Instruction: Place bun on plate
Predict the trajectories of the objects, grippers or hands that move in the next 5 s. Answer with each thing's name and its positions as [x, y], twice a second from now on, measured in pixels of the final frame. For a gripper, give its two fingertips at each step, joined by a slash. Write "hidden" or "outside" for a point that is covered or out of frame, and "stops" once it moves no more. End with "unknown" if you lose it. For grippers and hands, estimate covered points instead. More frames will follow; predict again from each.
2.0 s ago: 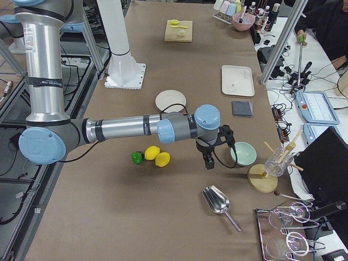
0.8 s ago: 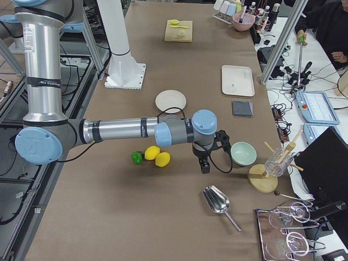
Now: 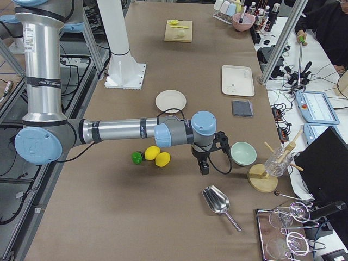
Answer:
robot's left gripper: outside outside outside outside [195, 3]/[194, 7] [194, 10]/[194, 14] [195, 13]/[195, 16] stops
robot's right gripper: [197, 154]/[202, 171] [197, 152]/[203, 170] [198, 151]/[204, 169] [198, 150]/[204, 167] [196, 133]/[201, 149] [188, 112]/[190, 126] [177, 105]/[177, 113] [173, 107]/[174, 113] [177, 109]/[177, 114] [172, 109]/[172, 114] [170, 110]/[170, 112]

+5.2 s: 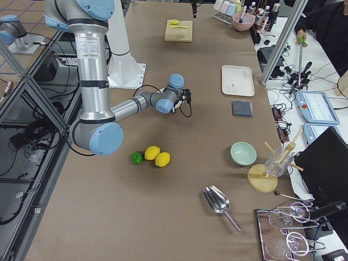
cream round plate: [170, 99] [175, 92] [180, 85] [184, 79] stops
pale bun: [181, 33] [181, 33] [181, 33] [181, 33] [181, 33] [181, 33] [186, 36] [186, 47] [185, 60] [184, 71] [183, 78]
robot's left gripper: [193, 14]/[194, 18] [188, 20]/[190, 24] [184, 27]/[186, 31] [181, 30]/[182, 34] [180, 32]/[181, 35] [181, 34]/[181, 34] [185, 37]/[185, 37] [188, 46]/[189, 46] [184, 62]/[185, 62] [182, 75]/[183, 75] [182, 78]/[183, 80]
robot's right gripper: [171, 109]/[171, 110] [178, 97]/[178, 98] [182, 89]/[182, 90] [183, 88]/[183, 89] [184, 87]/[184, 88] [187, 83]/[186, 88] [195, 86]/[195, 98] [195, 109]/[197, 123] [193, 127]/[196, 142] [191, 132]/[195, 146] [191, 132]/[194, 147]

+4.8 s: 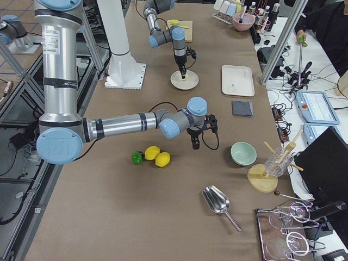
robot's left gripper: [183, 78]/[183, 78] [182, 78]/[183, 80] [183, 73]/[186, 78] [186, 66]/[189, 72] [200, 40]/[201, 46] [210, 12]/[208, 18] outside/[202, 1] outside outside stops
robot's right gripper: [191, 132]/[194, 147] [191, 131]/[195, 146] [192, 129]/[196, 144] [197, 126]/[200, 141] [200, 131]/[205, 147] [202, 138]/[206, 154] [204, 141]/[208, 158] [205, 142]/[210, 158] [203, 154]/[208, 171] [200, 166]/[206, 184] [200, 166]/[205, 185]

